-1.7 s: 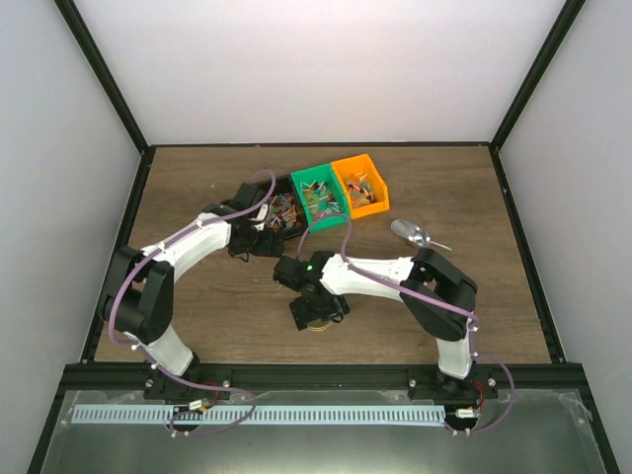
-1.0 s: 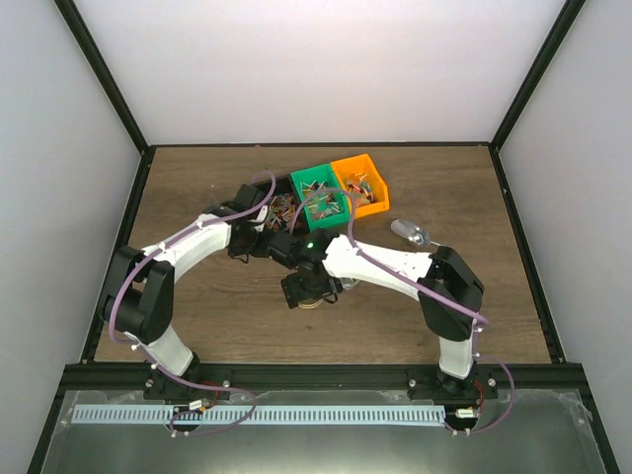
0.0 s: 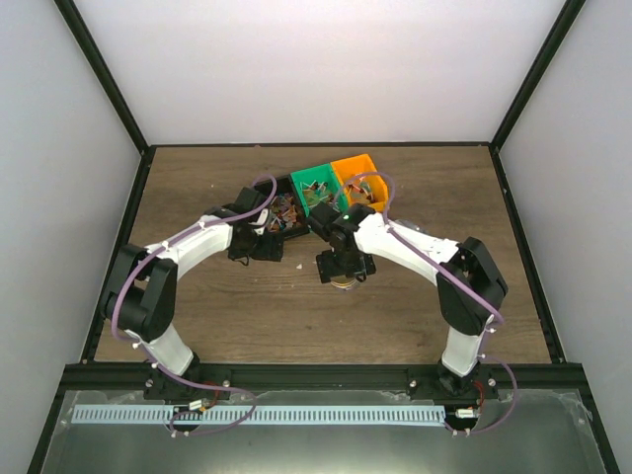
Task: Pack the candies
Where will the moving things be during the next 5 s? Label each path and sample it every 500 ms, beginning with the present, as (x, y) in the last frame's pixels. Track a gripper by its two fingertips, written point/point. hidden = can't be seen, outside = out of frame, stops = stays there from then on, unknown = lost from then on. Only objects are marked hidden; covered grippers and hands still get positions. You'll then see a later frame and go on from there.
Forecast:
robot's left gripper: (250, 253)/(282, 255) (251, 255)/(283, 257) (251, 256)/(283, 258) (251, 257)/(283, 259) (252, 260)/(284, 262) (252, 261)/(284, 263) (252, 262)/(283, 263) (253, 246)/(285, 244) (250, 248)/(281, 246) (278, 273)/(308, 286) (302, 283)/(326, 306)
robot's right gripper: (329, 278)/(360, 272) (333, 277)/(364, 272) (333, 276)/(366, 271) (333, 265)/(366, 260) (342, 254)/(348, 254) (341, 259)/(348, 258) (340, 259)/(348, 259) (331, 202)/(357, 205) (341, 199)/(355, 204) (352, 233)/(371, 232) (372, 230)/(386, 230)

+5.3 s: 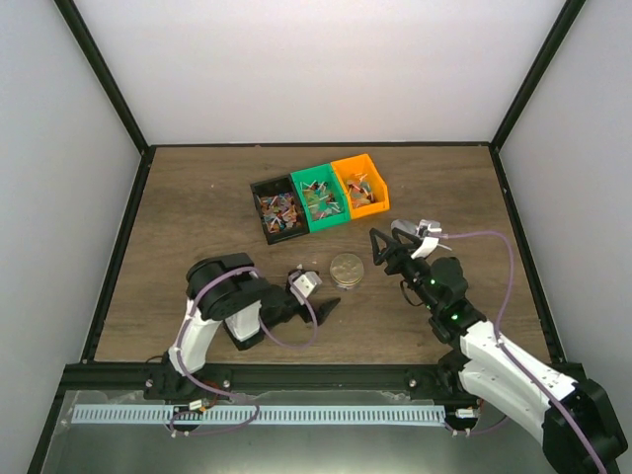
gold jar lid: (347, 269) (347, 269) (346, 271) (346, 273) (345, 275) (344, 276) (340, 275) (335, 274) (327, 275) (323, 278) (321, 278)
clear glass candy jar: (347, 276) (347, 276) (346, 277) (345, 278) (344, 279) (343, 279) (339, 279) (335, 279) (327, 280) (323, 283) (321, 283)
robot's left gripper: (318, 275)/(339, 300) (329, 263)/(345, 291) (342, 260)/(352, 285) (341, 267)/(348, 293) (341, 269)/(347, 296) (339, 270)/(346, 297) (336, 269)/(343, 295) (330, 268)/(338, 293) (322, 270)/(329, 296) (319, 272)/(324, 299) (318, 273)/(322, 300)
robot's right gripper: (373, 229)/(394, 229) (362, 233)/(385, 233) (360, 231)/(383, 229) (359, 236)/(368, 236) (356, 255)/(363, 256) (353, 262)/(356, 262) (353, 263)/(353, 263) (352, 284)/(352, 284) (348, 267)/(351, 268) (334, 262)/(337, 262) (326, 260)/(327, 260)

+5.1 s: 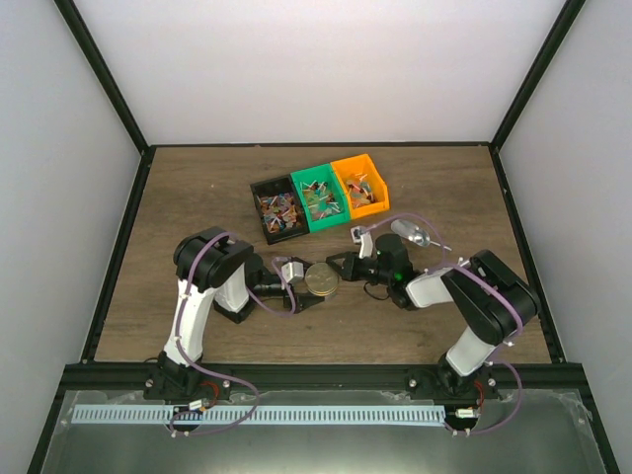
robot's right gripper: (327, 261)/(328, 261) (334, 267)/(334, 267) (337, 297)/(337, 297) (329, 262)/(333, 262) (323, 261)/(324, 261) (332, 271)/(332, 271) (333, 307)/(334, 307) (327, 264)/(329, 263) (320, 266)/(323, 265) (322, 268)/(322, 268) (327, 273)/(327, 273)

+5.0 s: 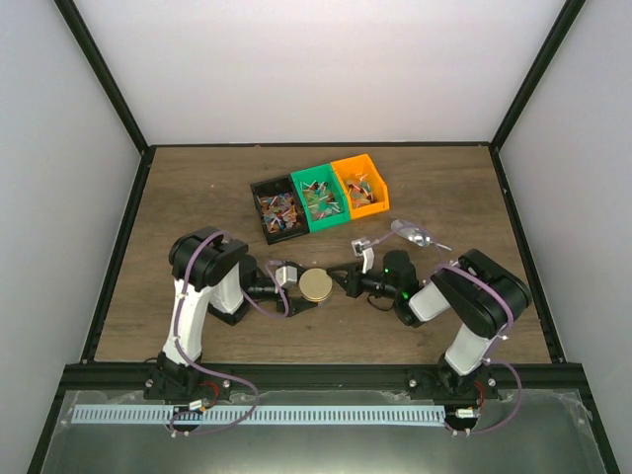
robot's right gripper: (327, 274)/(327, 274) (331, 281)/(331, 281) (324, 333)/(324, 333) (328, 284)/(332, 282) (320, 266)/(321, 265) (324, 270)/(324, 270) (329, 277)/(329, 277) (330, 318)/(330, 318) (326, 271)/(329, 271) (320, 265)/(321, 265) (329, 273)/(329, 273)

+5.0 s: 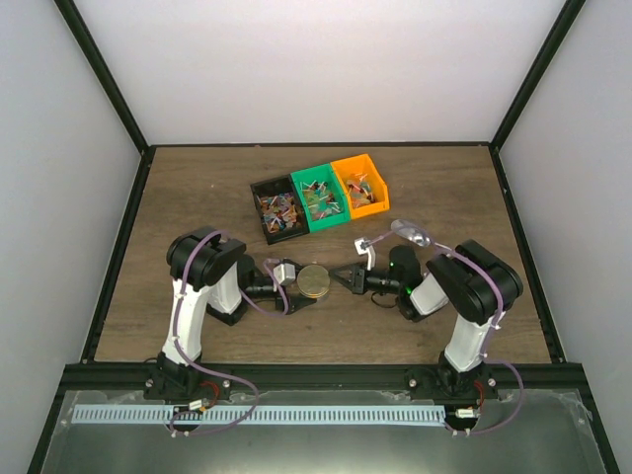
robot's right gripper: (329, 274)/(329, 274) (324, 287)/(324, 287) (325, 312)/(326, 311) (315, 265)/(318, 264) (314, 261)/(316, 260) (315, 265)/(315, 264) (320, 269)/(320, 269) (319, 271)/(319, 271) (320, 274)/(320, 274) stops

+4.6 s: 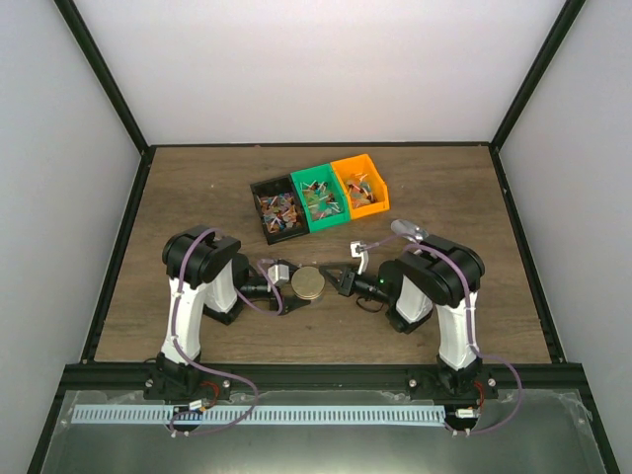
gold jar lid: (307, 282) (307, 282) (307, 282) (307, 282) (305, 273) (301, 258) stops
clear glass candy jar: (308, 287) (308, 287) (308, 287) (308, 287) (306, 278) (302, 264) stops
robot's left gripper: (306, 276)/(309, 302) (306, 276)/(309, 302) (306, 275)/(309, 301) (306, 275)/(309, 301) (302, 266)/(308, 290) (296, 256)/(307, 278) (289, 255)/(304, 278) (285, 252)/(304, 268) (276, 249)/(298, 262) (250, 214)/(281, 222) (235, 226)/(268, 232)
robot's right gripper: (322, 276)/(322, 276) (323, 278)/(323, 278) (324, 279)/(324, 279) (325, 281)/(325, 281) (321, 322)/(321, 322) (324, 343)/(324, 343) (332, 265)/(333, 263) (346, 237)/(354, 235) (356, 201)/(387, 199) (421, 199)/(458, 204) (420, 223)/(456, 226)

